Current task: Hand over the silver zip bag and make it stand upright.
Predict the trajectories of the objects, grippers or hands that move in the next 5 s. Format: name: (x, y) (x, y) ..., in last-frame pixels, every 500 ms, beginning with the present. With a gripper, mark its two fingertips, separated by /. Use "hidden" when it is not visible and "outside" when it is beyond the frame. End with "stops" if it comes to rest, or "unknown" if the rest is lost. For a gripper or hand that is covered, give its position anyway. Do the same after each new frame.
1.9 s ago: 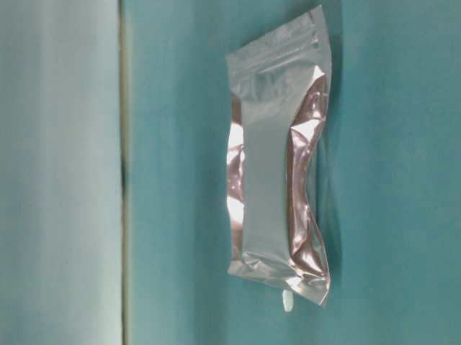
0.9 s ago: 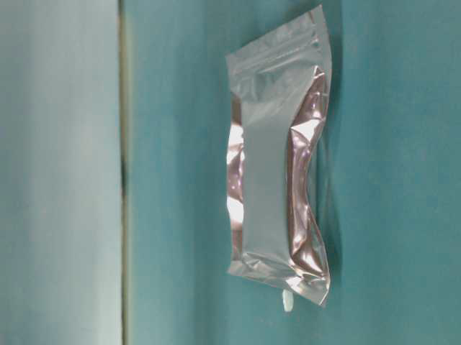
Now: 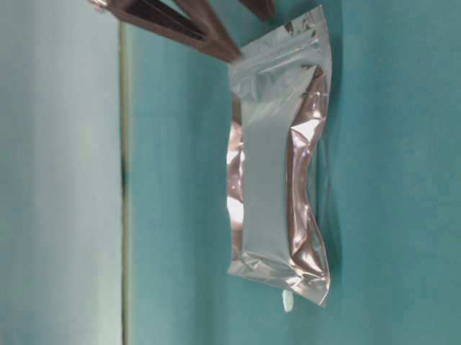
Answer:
silver zip bag: (277, 162) (277, 162) (280, 173) (253, 173) (189, 120) (144, 111) (142, 163) (141, 162) (144, 165) (145, 167) (147, 167)
left gripper: (238, 59)/(270, 18) (251, 106)/(277, 54) (269, 102)/(274, 69) (231, 99)/(234, 85) (119, 69)/(121, 66) (59, 91)/(63, 93) (71, 161)/(73, 161) (78, 162)/(81, 162) (85, 166)/(87, 166) (86, 170)/(89, 170) (90, 169)/(92, 169)

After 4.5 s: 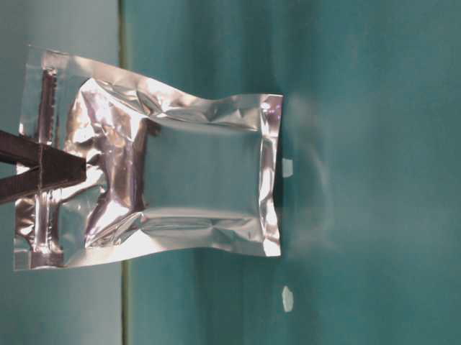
silver zip bag: (145, 167) (147, 167) (148, 168) (150, 168) (152, 164) (153, 161) (151, 159) (149, 158) (147, 161) (146, 163) (146, 165)
left gripper: (86, 170)/(89, 170) (90, 169)/(92, 169) (93, 169)/(95, 169) (96, 168)/(98, 168) (99, 163)/(101, 164) (101, 160)/(99, 159) (79, 137)/(78, 142) (40, 99)/(43, 114) (11, 60)/(5, 83) outside outside
right gripper: outside outside outside (242, 168)/(214, 169) (238, 164)/(221, 168) (239, 163)/(223, 167) stops

